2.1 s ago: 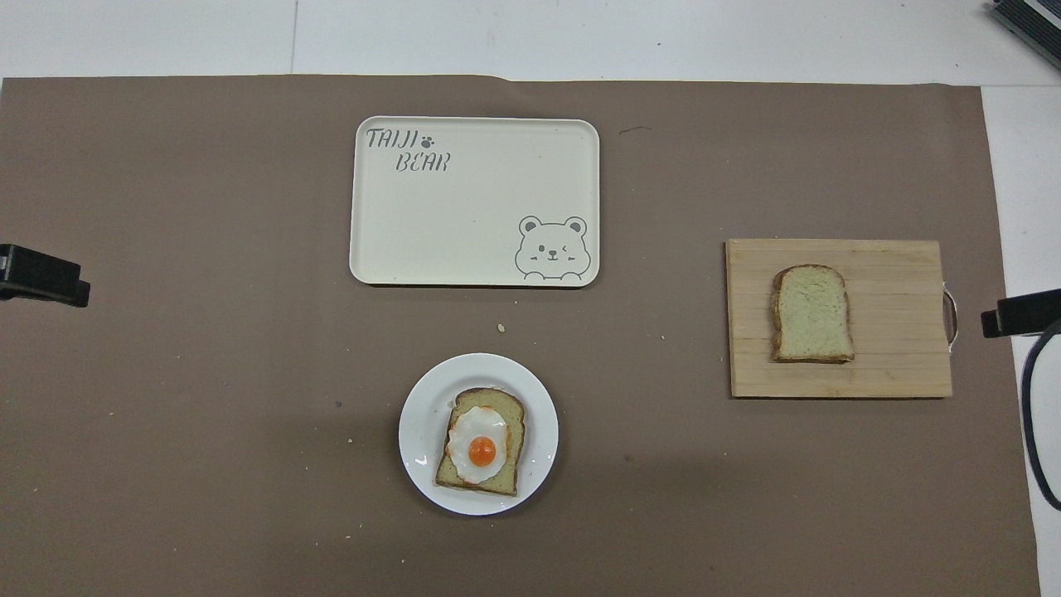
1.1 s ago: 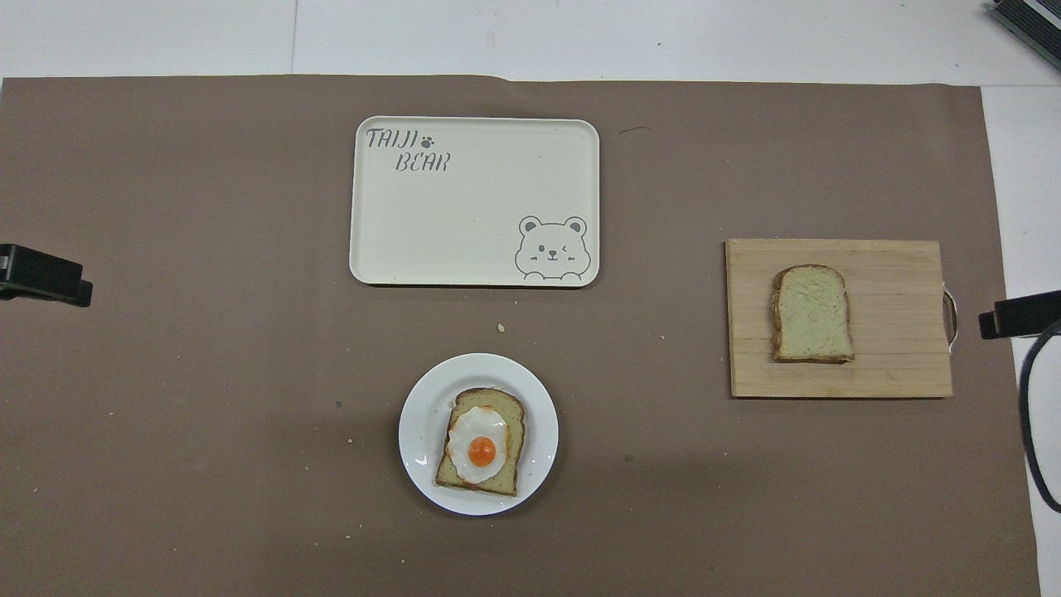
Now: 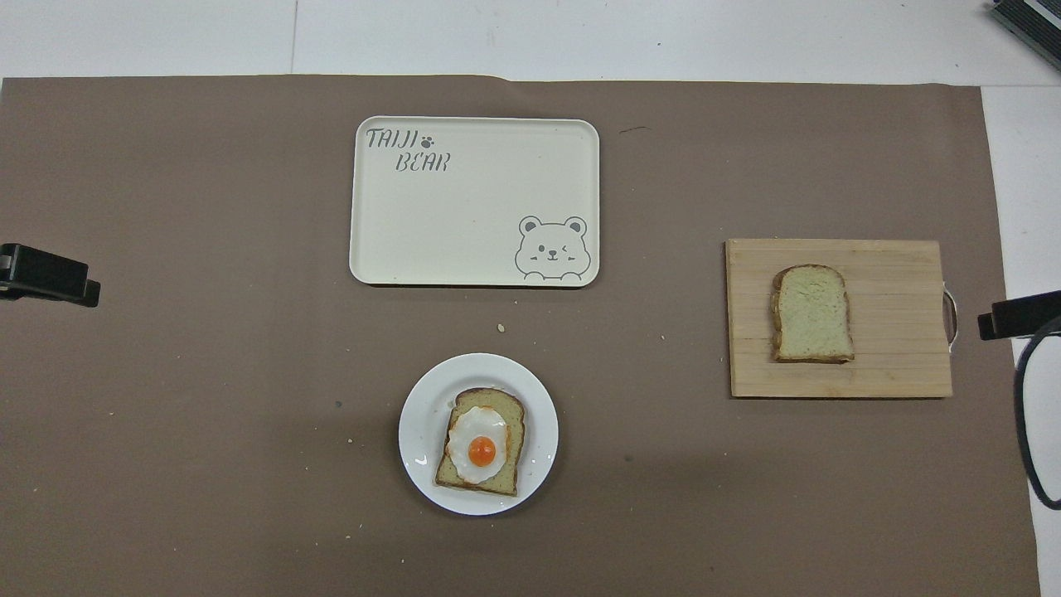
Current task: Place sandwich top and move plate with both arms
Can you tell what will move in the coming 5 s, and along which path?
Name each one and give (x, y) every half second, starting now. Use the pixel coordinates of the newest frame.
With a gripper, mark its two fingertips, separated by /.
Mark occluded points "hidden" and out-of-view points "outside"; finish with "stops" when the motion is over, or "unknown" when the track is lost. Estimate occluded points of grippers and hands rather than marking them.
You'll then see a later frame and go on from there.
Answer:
robot's left gripper: (87, 294)/outside (91, 292)/outside (81, 292)/outside (93, 298)/(16, 299) (110, 298)/(40, 298) (151, 294)/(89, 294) (200, 289)/(140, 288) (248, 295)/(190, 293) (242, 288)/(183, 289) (228, 290)/(165, 290) (227, 289)/(163, 292)
robot's right gripper: outside/(989, 327) outside/(970, 316) (1007, 290)/(921, 295) (941, 277)/(868, 282) (912, 275)/(848, 280) (888, 284)/(831, 283) (875, 294)/(821, 290) (865, 296)/(817, 293) (837, 295)/(818, 294) (836, 294)/(819, 293) (840, 290)/(831, 290)

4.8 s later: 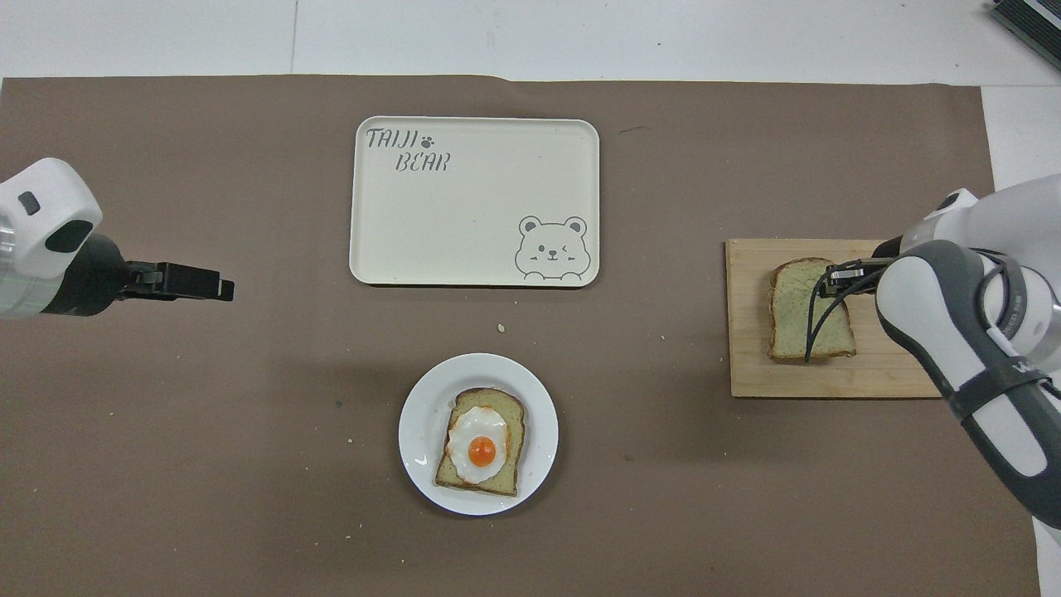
plain bread slice: (811, 308) (826, 322) (751, 334) (633, 360) (558, 390) (495, 414) (471, 422) stops
robot's left gripper: (227, 290)/(164, 291) (227, 288)/(163, 293) (227, 290)/(164, 294) (228, 290)/(164, 294) (234, 296)/(165, 297) (238, 299)/(167, 298) (239, 299)/(168, 299) (245, 305)/(175, 304) (288, 320)/(222, 319) (361, 357)/(307, 353) (398, 394)/(352, 388)
robot's right gripper: (833, 291)/(824, 291) (850, 300)/(841, 300) (780, 311)/(770, 311) (668, 336)/(658, 335) (587, 367)/(577, 366) (522, 391)/(512, 391) (498, 401)/(488, 400) (503, 406)/(494, 406) (527, 390)/(490, 387) (635, 320)/(573, 310) (715, 293)/(645, 285)

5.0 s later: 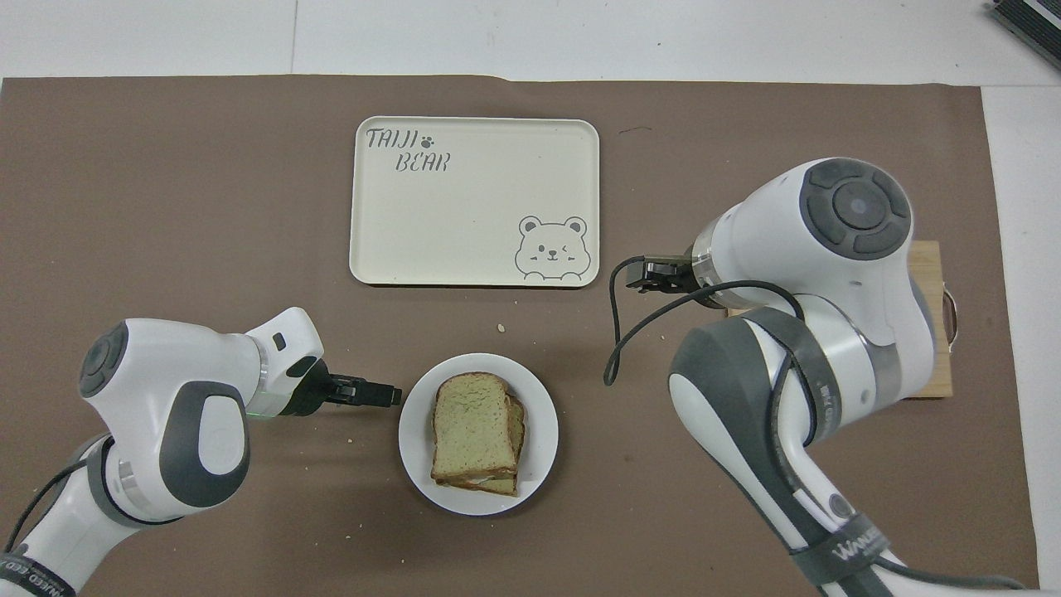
plain bread slice: (474, 426) (474, 426) (474, 426) (474, 427) (464, 415) (448, 361) (446, 281) (445, 228) (462, 214) (480, 207) (482, 206)
round white plate: (477, 434) (477, 434) (477, 434) (477, 434) (469, 423) (456, 371) (453, 290) (450, 237) (467, 223) (485, 216) (487, 216)
bread slice with fried egg: (481, 441) (481, 441) (481, 441) (481, 441) (472, 429) (459, 377) (457, 297) (454, 243) (471, 228) (487, 221) (489, 221)
robot's left gripper: (396, 391)/(349, 385) (418, 418)/(387, 414) (431, 431)/(411, 428) (431, 431)/(427, 430) (413, 415)/(410, 415) (401, 364)/(398, 364) (404, 285)/(401, 286) (397, 240)/(394, 241) (415, 222)/(412, 223) (436, 218)/(425, 222) (393, 183)/(354, 194)
robot's right gripper: (712, 294)/(643, 286) (775, 283)/(698, 269) (852, 274)/(769, 252) (973, 287)/(880, 264) outside/(966, 286) outside/(965, 293) (1056, 307)/(959, 293) (1043, 295)/(947, 282) stops

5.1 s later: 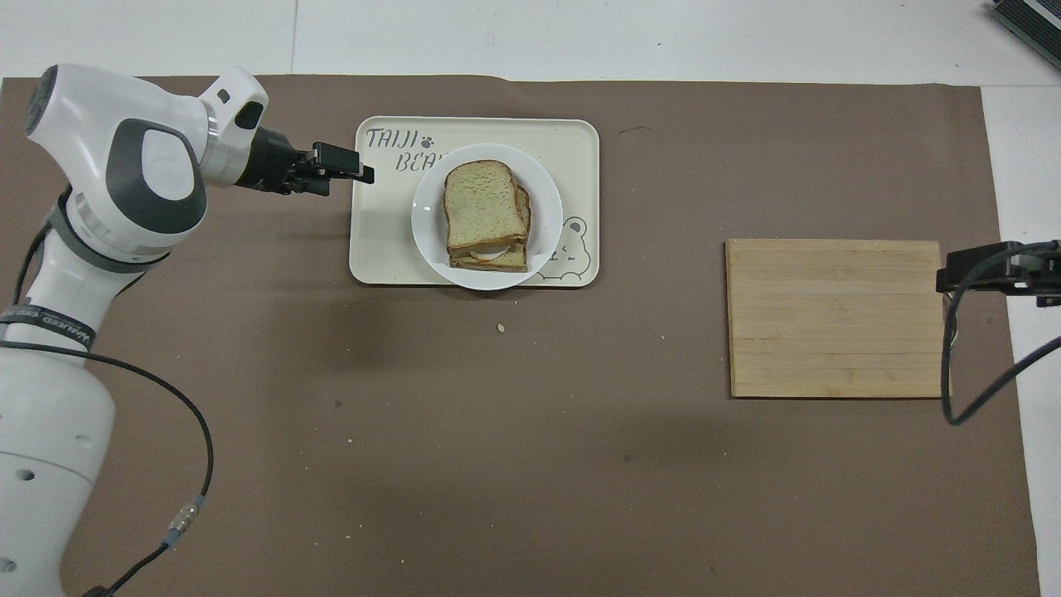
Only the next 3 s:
robot's left gripper: (376, 176)/(335, 189) (279, 180)/(222, 190) (128, 195)/(48, 202) (83, 231)/outside (84, 236)/outside (78, 251)/outside (73, 264)/outside

